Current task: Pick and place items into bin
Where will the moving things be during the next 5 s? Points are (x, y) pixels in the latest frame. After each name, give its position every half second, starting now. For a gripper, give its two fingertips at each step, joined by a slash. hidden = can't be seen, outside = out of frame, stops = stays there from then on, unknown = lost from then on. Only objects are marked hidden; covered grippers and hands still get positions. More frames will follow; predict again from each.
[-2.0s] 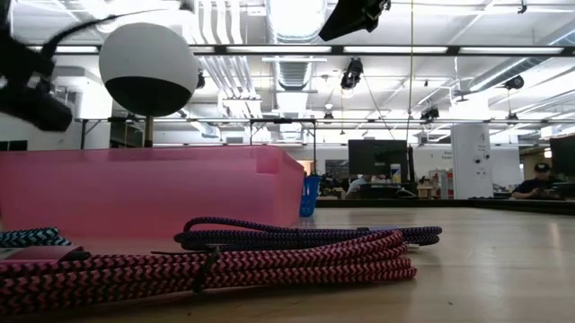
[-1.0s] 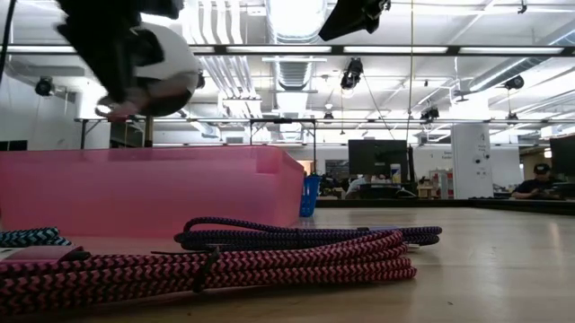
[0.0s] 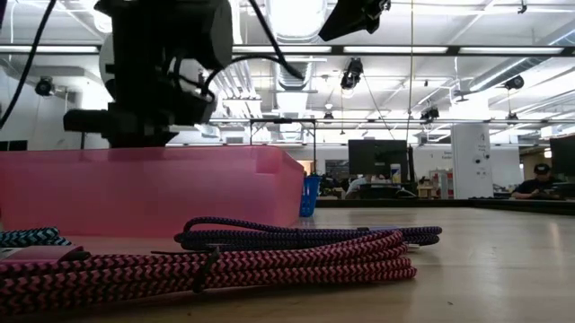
robot's left gripper: (150, 179)/(149, 180) (156, 179)/(154, 180) (154, 169)/(145, 173) (168, 69)/(162, 58) outside outside outside outside outside outside outside

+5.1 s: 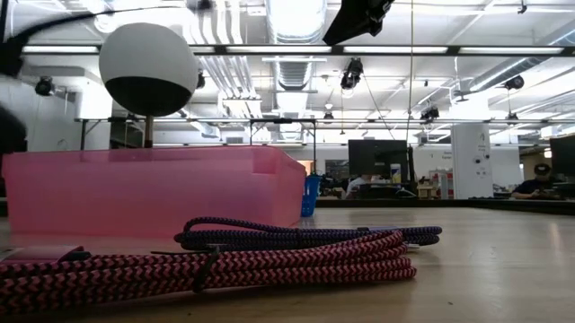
teal braided cable bundle: hidden (103, 47) (184, 99) (184, 150) hidden hidden hidden hidden hidden hidden hidden
robot's left gripper: outside (22, 75)/(17, 72) (147, 115)/(146, 114) (149, 163)/(147, 164) (148, 186)/(145, 186) (156, 183)/(152, 184) (158, 182)/(148, 184) (185, 126)/(177, 123) outside outside outside
robot's right gripper: (324, 43)/(325, 45) (324, 44)/(325, 45) (324, 44)/(325, 45) (324, 44)/(325, 45) (324, 43)/(325, 45) (324, 43)/(325, 45) (324, 44)/(325, 45) (324, 44)/(325, 45) (320, 33)/(321, 35) outside outside/(337, 34)

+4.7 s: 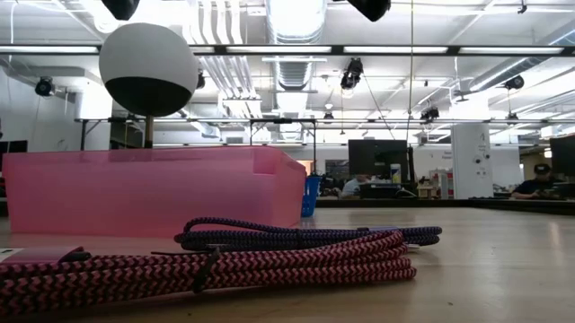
purple braided cable bundle: (305, 237) (305, 237) (305, 237) (305, 237) (317, 238) (361, 245) (310, 118) (228, 35) (197, 70) (192, 122) hidden
robot's right gripper: outside (357, 43)/(345, 82) (386, 153)/(365, 172) (392, 253)/(370, 248) (389, 267)/(369, 259) (445, 272)/(441, 273) (402, 108)/(400, 113) (246, 54)/(247, 57) (208, 80)/(210, 83) (223, 151)/(225, 153) (223, 173)/(225, 175)

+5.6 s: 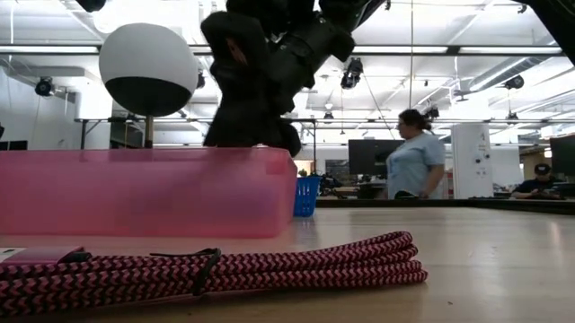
pink braided cable bundle: (207, 273) (207, 273) (207, 273) (207, 273) (207, 273) (210, 275) (204, 244) (144, 61) (155, 93) (171, 144) hidden
robot's right gripper: (208, 151)/(214, 158) (179, 78)/(190, 97) outside (275, 20)/(255, 76) (360, 194)/(314, 205) (426, 308)/(358, 287) (404, 288)/(399, 287) (275, 90)/(274, 92) (224, 85)/(224, 86) (232, 154)/(232, 155) (235, 176)/(237, 177)

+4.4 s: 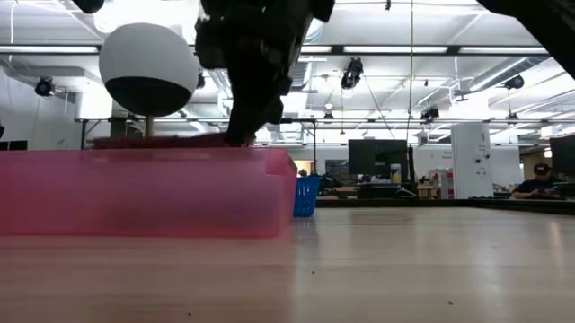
robot's left gripper: outside outside outside outside outside outside outside outside (133, 17)/(133, 17) (140, 69)/(140, 69) (142, 71)/(142, 71)
robot's right gripper: (233, 143)/(233, 143) (236, 176)/(236, 177) (223, 151)/(226, 155) (210, 21)/(211, 24) outside (432, 29)/(431, 32) (461, 53)/(461, 53) (455, 65)/(455, 65) (455, 57)/(455, 57) (455, 59)/(455, 59) (457, 72)/(457, 72)

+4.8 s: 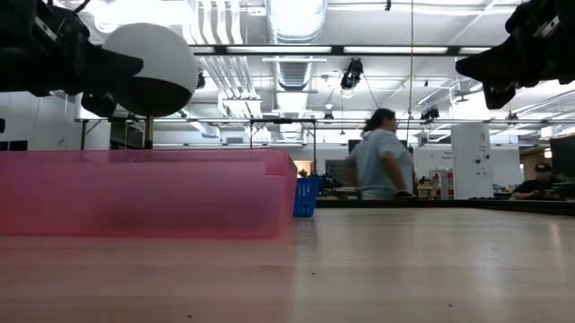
robot's right gripper: (453, 68)/(453, 68) (460, 75)/(460, 75) (459, 80)/(459, 80) stops

